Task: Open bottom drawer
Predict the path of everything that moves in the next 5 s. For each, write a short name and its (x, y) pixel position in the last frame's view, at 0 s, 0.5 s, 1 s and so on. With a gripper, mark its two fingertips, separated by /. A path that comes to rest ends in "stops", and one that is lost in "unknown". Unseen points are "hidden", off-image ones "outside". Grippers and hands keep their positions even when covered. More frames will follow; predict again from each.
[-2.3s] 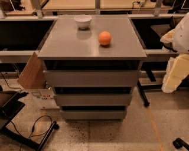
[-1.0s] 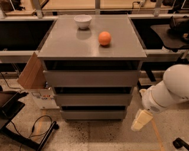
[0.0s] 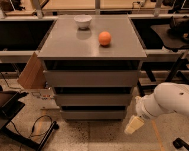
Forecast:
robot gripper with cream fingers: (127, 133)/(136, 98) (121, 130)/(128, 99) (114, 127)/(120, 100) (110, 127)/(115, 102) (112, 131)/(115, 106) (109, 134)/(113, 109) (107, 133)/(110, 110) (106, 128)/(109, 109) (105, 124)/(107, 109) (104, 120)/(106, 111) (105, 120)/(107, 114)

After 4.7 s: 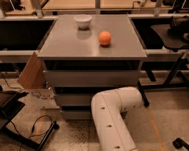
grey bottom drawer: (93, 113) (93, 115) (93, 116) (93, 117) stops
robot gripper with cream fingers: (104, 118)/(106, 111) (105, 121)/(107, 115) (106, 123)/(107, 117) (107, 125)/(108, 119) (107, 127)/(109, 121) (108, 128)/(109, 121) (108, 129)/(109, 121) (108, 130)/(109, 120) (108, 132)/(110, 119) (108, 133)/(110, 118) (108, 134)/(110, 118)

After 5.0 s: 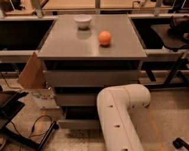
grey bottom drawer: (93, 118) (93, 119) (93, 121) (93, 122) (93, 122) (93, 123) (93, 124) stops
robot gripper with cream fingers: (108, 134)/(110, 118) (108, 133)/(111, 121) (109, 133)/(111, 125) (110, 135)/(111, 128) (110, 135)/(111, 129) (110, 136)/(111, 130) (110, 137)/(111, 131) (110, 138)/(111, 131) (110, 139)/(111, 132) (109, 143)/(111, 131) (108, 147)/(111, 129)

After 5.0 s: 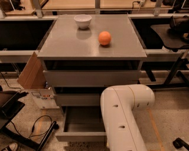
grey bottom drawer: (93, 124) (93, 124) (93, 124) (93, 124) (93, 124) (93, 124) (93, 124) (93, 124) (93, 126) (93, 128) (93, 130)
robot gripper with cream fingers: (108, 147)/(111, 129) (108, 147)/(111, 126) (108, 143)/(110, 123) (115, 140)/(116, 124) (117, 136)/(117, 126) (113, 133)/(114, 128) (109, 131)/(109, 128) (108, 133)/(109, 130) (109, 136)/(109, 134) (110, 140)/(111, 138) (112, 145)/(113, 142)

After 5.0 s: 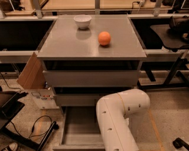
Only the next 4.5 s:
robot gripper with cream fingers: (112, 145)/(113, 142) (112, 145)/(113, 142) (112, 145)/(113, 142) (112, 145)/(113, 143) (112, 147)/(113, 145) (111, 144)/(112, 142) (110, 139)/(111, 136) (114, 135)/(114, 132) (117, 133)/(118, 130) (116, 130)/(117, 127)

